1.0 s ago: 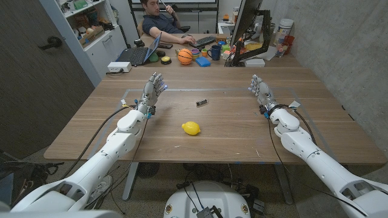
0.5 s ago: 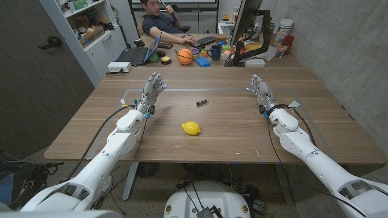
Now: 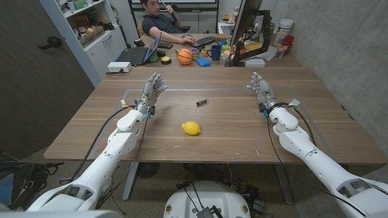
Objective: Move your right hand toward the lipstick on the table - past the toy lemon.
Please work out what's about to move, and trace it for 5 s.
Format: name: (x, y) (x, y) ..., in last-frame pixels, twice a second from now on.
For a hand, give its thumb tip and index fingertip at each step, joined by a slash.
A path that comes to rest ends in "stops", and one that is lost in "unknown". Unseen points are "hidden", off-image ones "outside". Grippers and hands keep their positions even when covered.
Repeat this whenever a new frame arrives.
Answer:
right robot hand: (248, 87)/(254, 73) (250, 74)/(256, 60) (248, 53)/(254, 40) (241, 36)/(247, 25) (228, 36)/(235, 19) (213, 44)/(220, 21) (205, 52)/(211, 30) (201, 61)/(204, 40) (197, 69)/(199, 49) (194, 77)/(194, 59) (193, 84)/(193, 67)

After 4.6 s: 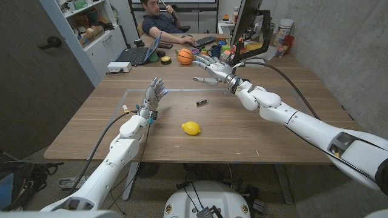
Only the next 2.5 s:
right robot hand: (193, 79)/(193, 61) (193, 85)/(193, 69) (193, 91)/(192, 77) (194, 97)/(191, 83) (195, 101)/(190, 88) (196, 104)/(190, 91)

